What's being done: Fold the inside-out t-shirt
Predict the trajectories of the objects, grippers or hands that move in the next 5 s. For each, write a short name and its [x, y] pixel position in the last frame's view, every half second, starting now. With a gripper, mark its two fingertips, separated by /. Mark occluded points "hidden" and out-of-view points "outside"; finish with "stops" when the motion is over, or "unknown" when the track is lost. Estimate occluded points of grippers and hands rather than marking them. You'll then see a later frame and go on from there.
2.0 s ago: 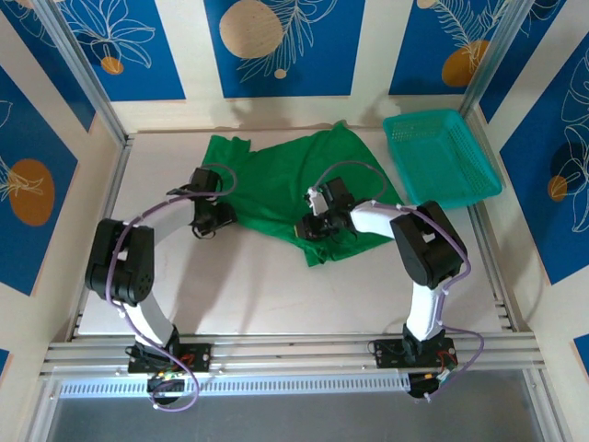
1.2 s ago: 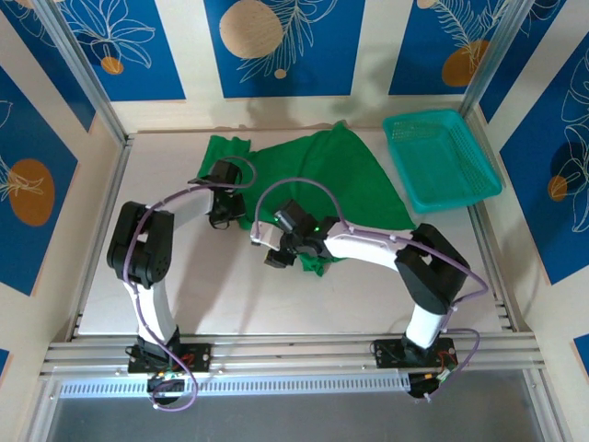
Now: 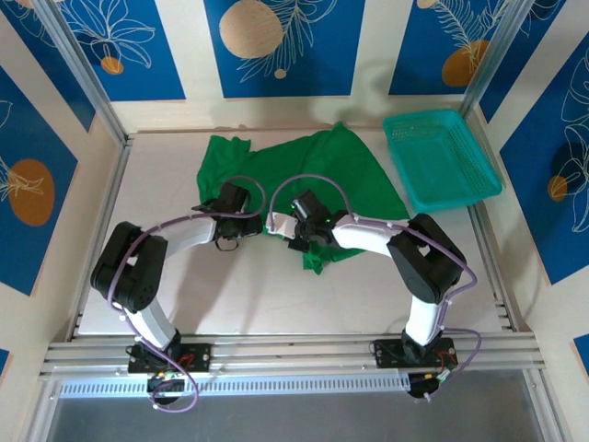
green t-shirt: [303, 194] [303, 194] [294, 200] [275, 215] [273, 222] [283, 222] [286, 221] [289, 220] [292, 221] [294, 222] [287, 223]
robot's left gripper: [243, 230]/[258, 227] [252, 224]/[252, 224] [240, 219]/[241, 219] [180, 246]/[197, 239] [192, 275]/[205, 269] [195, 249]/[210, 244] [182, 249]/[200, 245] [218, 264]/[231, 260] [201, 280]/[213, 272] [193, 282]/[208, 270] [230, 221]/[237, 217]
robot's right gripper: [287, 235]/[287, 234] [289, 239]/[289, 236] [278, 241]/[278, 241] [230, 311]/[233, 302] [293, 255]/[303, 251] [347, 259]/[354, 263] [352, 229]/[364, 234] [324, 173]/[334, 176] [357, 167]/[363, 175] [350, 167]/[359, 177] [353, 215]/[364, 224]

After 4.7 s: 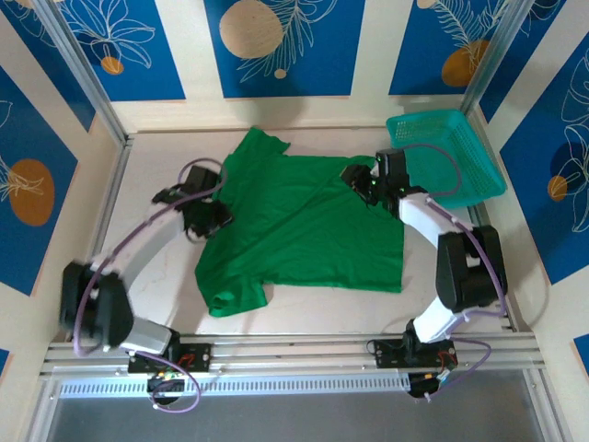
green t-shirt: [294, 223] [280, 223] [267, 222] [260, 222] [260, 222] [263, 224] [269, 229] [271, 227] [271, 217] stops
robot's left gripper: [216, 229]/[227, 222] [208, 224]/[222, 214] [183, 230]/[200, 215] [177, 290]/[196, 278] [174, 325]/[191, 312] [197, 316]/[204, 308] [182, 307]/[182, 306] [169, 285]/[170, 284] [191, 241]/[191, 240] [175, 246]/[194, 230] [182, 278]/[192, 270]
robot's right gripper: [346, 176]/[356, 185] [357, 238]/[369, 246] [351, 218]/[365, 226] [363, 257]/[379, 275] [362, 271]/[373, 290] [366, 287]/[366, 288] [378, 283]/[378, 283] [380, 272]/[380, 272] [375, 242]/[376, 245] [368, 229]/[379, 240] [341, 256]/[351, 261]

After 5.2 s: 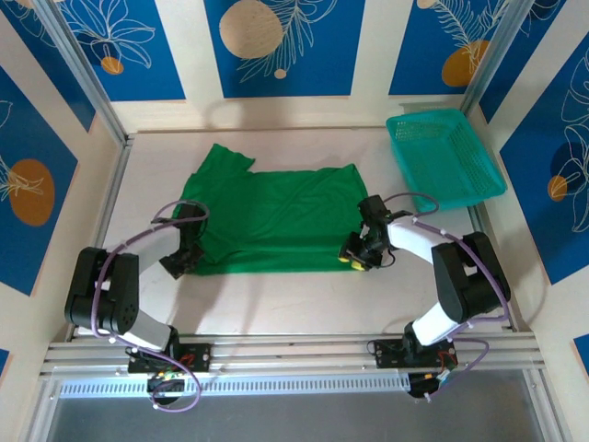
green t-shirt: [271, 219] [264, 230] [264, 230] [266, 228] [267, 227] [267, 226] [268, 224] [268, 224] [269, 226] [270, 228] [271, 231]
robot's left gripper: [181, 269]/[182, 268] [165, 286]/[175, 279] [184, 268]/[195, 259] [196, 260]/[196, 260] [186, 257]/[201, 245] [203, 248]/[203, 248] [201, 237]/[206, 233] [184, 270]/[202, 258] [170, 291]/[184, 282] [158, 303]/[173, 290] [168, 281]/[181, 267]
robot's right gripper: [345, 259]/[355, 264] [354, 261]/[367, 267] [350, 245]/[362, 254] [358, 246]/[371, 257] [346, 255]/[358, 265] [347, 248]/[355, 260] [348, 233]/[356, 246] [328, 214]/[341, 220] [317, 262]/[328, 264] [260, 261]/[276, 253] [208, 275]/[222, 260]

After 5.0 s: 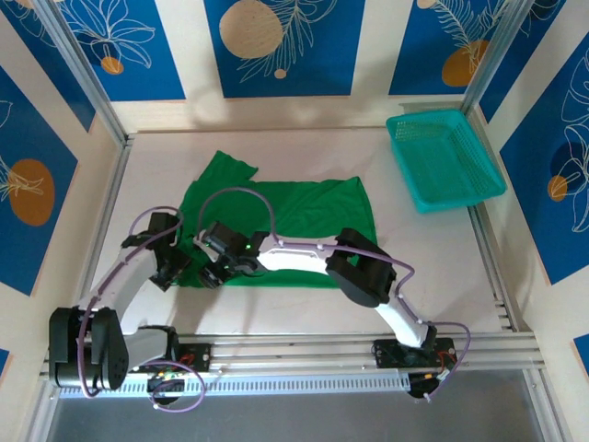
green t-shirt: [271, 231] [271, 231] [271, 231] [273, 238] [274, 249] [276, 261] stops
robot's left gripper: [168, 281]/[181, 268] [169, 287]/[179, 276] [168, 287]/[179, 276] [161, 290]/[176, 276] [190, 253]/[207, 240] [178, 278]/[198, 265] [176, 225]/[204, 207] [218, 182]/[241, 177] [224, 181]/[244, 180] [236, 180]/[236, 180] [225, 169]/[226, 169]
robot's right gripper: [207, 275]/[221, 260] [210, 272]/[223, 256] [227, 252]/[227, 252] [249, 205]/[260, 204] [251, 262]/[262, 258] [275, 311]/[290, 305] [321, 234]/[355, 233] [372, 206]/[394, 213] [372, 210]/[393, 217] [365, 209]/[378, 215] [365, 204]/[365, 204]

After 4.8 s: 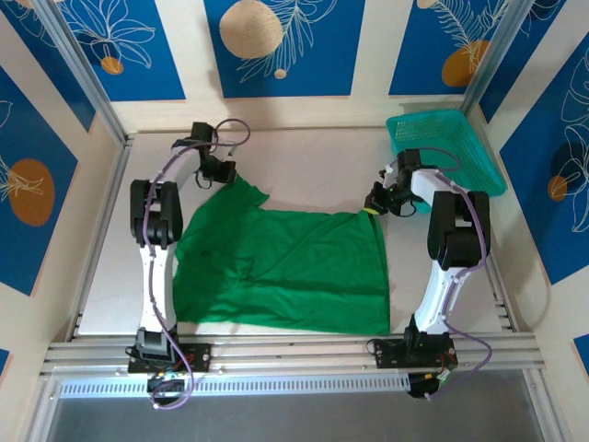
green t-shirt: [277, 265] [277, 264] [276, 264] [276, 271] [277, 277] [278, 280] [279, 281] [281, 281] [282, 282] [282, 282] [277, 279]
robot's left gripper: [233, 179]/[233, 179] [220, 160]/[220, 160] [208, 184]/[208, 184] [189, 215]/[189, 215] [167, 227]/[168, 227] [147, 231]/[168, 230] [209, 222]/[217, 218] [190, 260]/[192, 259] [170, 257]/[181, 246] [199, 257]/[207, 251] [190, 260]/[196, 255]
robot's right gripper: [366, 209]/[366, 209] [367, 204]/[367, 204] [377, 218]/[377, 218] [382, 234]/[382, 234] [385, 254]/[385, 255] [387, 250]/[394, 258] [367, 240]/[376, 247] [375, 244]/[381, 250] [355, 215]/[366, 219] [243, 246]/[255, 241] [235, 248]/[238, 245]

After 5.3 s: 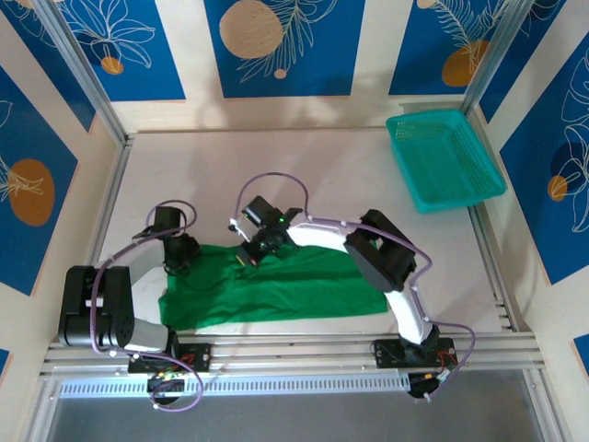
green t-shirt: [274, 278] [272, 276] [270, 276] [268, 275] [266, 274] [265, 272] [266, 248] [288, 241] [309, 242] [307, 235] [304, 227]
robot's left gripper: [189, 259]/[195, 253] [188, 256]/[194, 251] [188, 257]/[194, 251] [191, 258]/[197, 253] [178, 254]/[184, 247] [188, 263]/[200, 257] [196, 290]/[211, 283] [252, 304]/[267, 303] [324, 315]/[338, 319] [270, 285]/[284, 307] [281, 289]/[276, 315]
robot's right gripper: [243, 259]/[243, 259] [261, 311]/[265, 302] [201, 269]/[211, 252] [214, 282]/[215, 278] [246, 315]/[258, 294] [338, 248]/[357, 258] [318, 182]/[330, 189] [319, 150]/[334, 160] [318, 191]/[332, 199] [292, 159]/[303, 166] [320, 179]/[336, 167]

